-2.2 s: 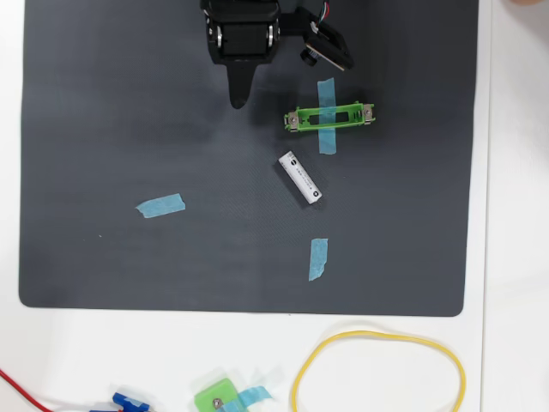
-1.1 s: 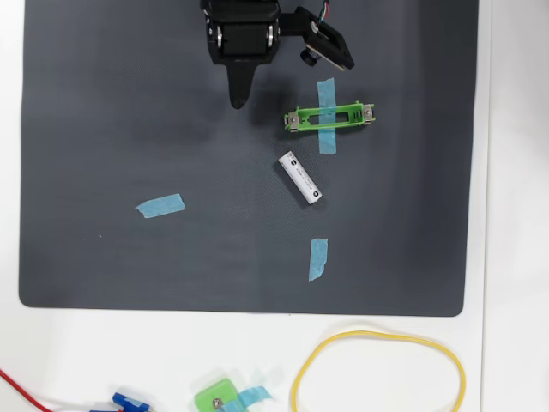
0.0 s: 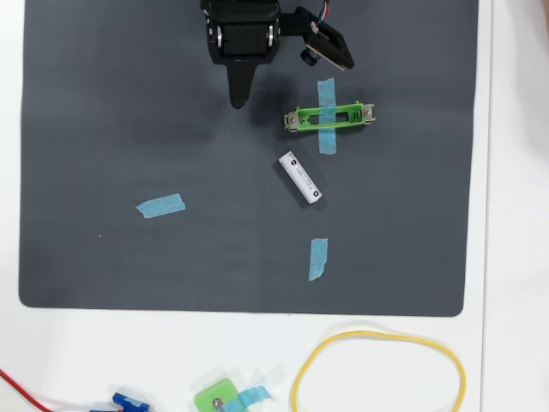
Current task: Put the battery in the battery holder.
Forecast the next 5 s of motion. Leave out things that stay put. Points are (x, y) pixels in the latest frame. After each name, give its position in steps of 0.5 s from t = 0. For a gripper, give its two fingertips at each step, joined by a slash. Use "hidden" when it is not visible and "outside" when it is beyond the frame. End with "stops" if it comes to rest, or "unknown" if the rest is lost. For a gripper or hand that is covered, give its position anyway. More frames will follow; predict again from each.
gripper: (244, 106)/(244, 106) (244, 106)/(244, 106) (249, 112)/(249, 112) (242, 109)/(242, 109) (273, 127)/(273, 127) (287, 169)/(287, 169) (312, 164)/(290, 188) (309, 157)/(286, 180) (322, 163)/(300, 186) (323, 162)/(299, 185) (318, 159)/(295, 181)

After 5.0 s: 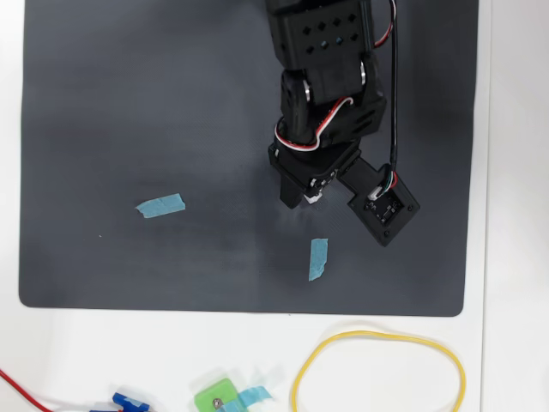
gripper: (318, 159)/(295, 181) (318, 158)/(294, 180) (318, 158)/(294, 180) (325, 166)/(302, 189) (324, 166)/(302, 189) (322, 159)/(299, 183) (319, 149)/(297, 173) (317, 144)/(295, 168) (319, 149)/(296, 174) (319, 149)/(297, 174) (316, 143)/(293, 167)

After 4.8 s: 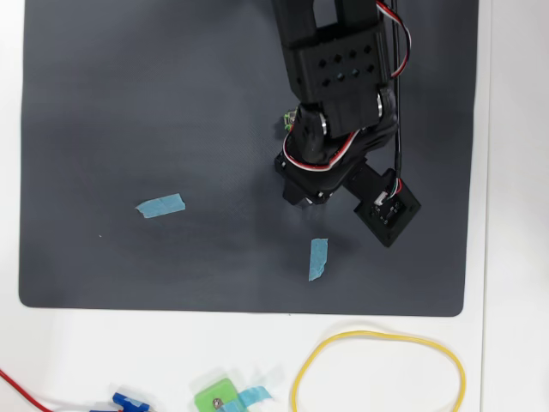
white AA battery: (300, 178) (300, 178) (300, 178) (300, 178) (301, 177) (304, 175) (306, 173) (337, 146) (360, 129) (351, 133) (335, 133)
gripper: (318, 148)/(296, 173) (313, 133)/(291, 157) (319, 151)/(297, 175) (320, 157)/(299, 181) (319, 154)/(297, 178) (317, 154)/(313, 159) (321, 150)/(316, 155) (344, 127)/(341, 133) (361, 113)/(362, 120) (353, 118)/(354, 124) (341, 119)/(342, 125)

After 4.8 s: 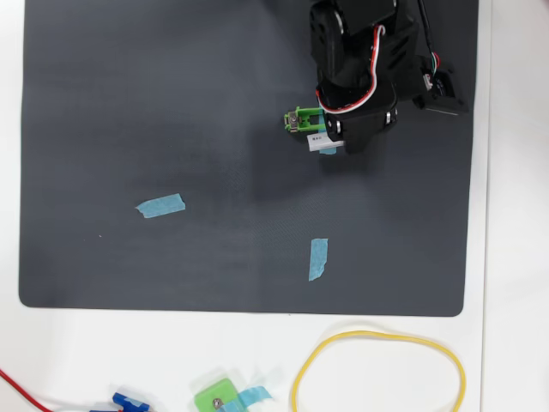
white AA battery: (338, 137) (329, 126) (327, 120) (333, 116) stops
gripper: (342, 119)/(343, 126) (335, 111)/(337, 117) (329, 98)/(331, 105) (334, 95)/(336, 102) stops

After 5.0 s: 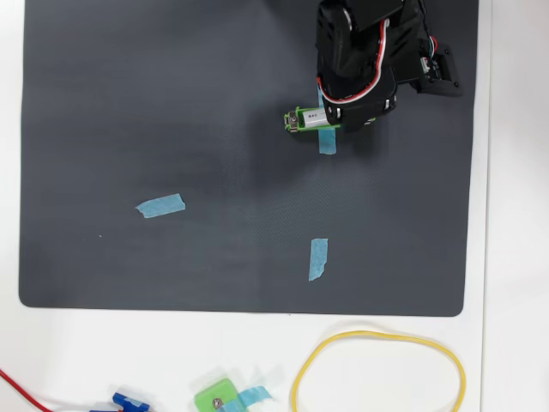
gripper: (334, 96)/(335, 103) (339, 103)/(340, 110) (340, 105)/(341, 111) (340, 105)/(341, 111) (340, 105)/(341, 111) (340, 105)/(341, 111) (337, 100)/(338, 107) (337, 100)/(338, 107) (336, 100)/(340, 118) (330, 90)/(339, 141) (330, 90)/(339, 138)

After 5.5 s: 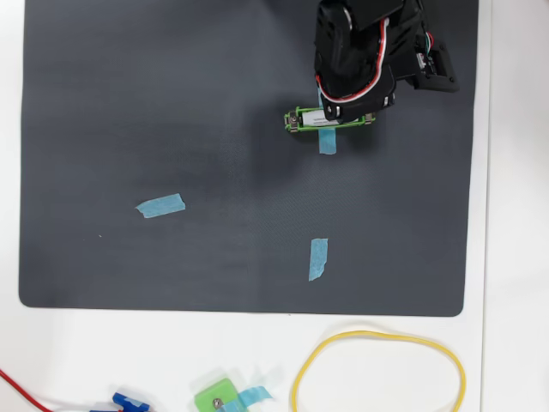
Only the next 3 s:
gripper: (330, 90)/(330, 90) (330, 90)/(330, 90) (334, 87)/(334, 87) (329, 80)/(329, 80) (327, 75)/(327, 75) (324, 61)/(324, 61) (279, 121)/(279, 121)

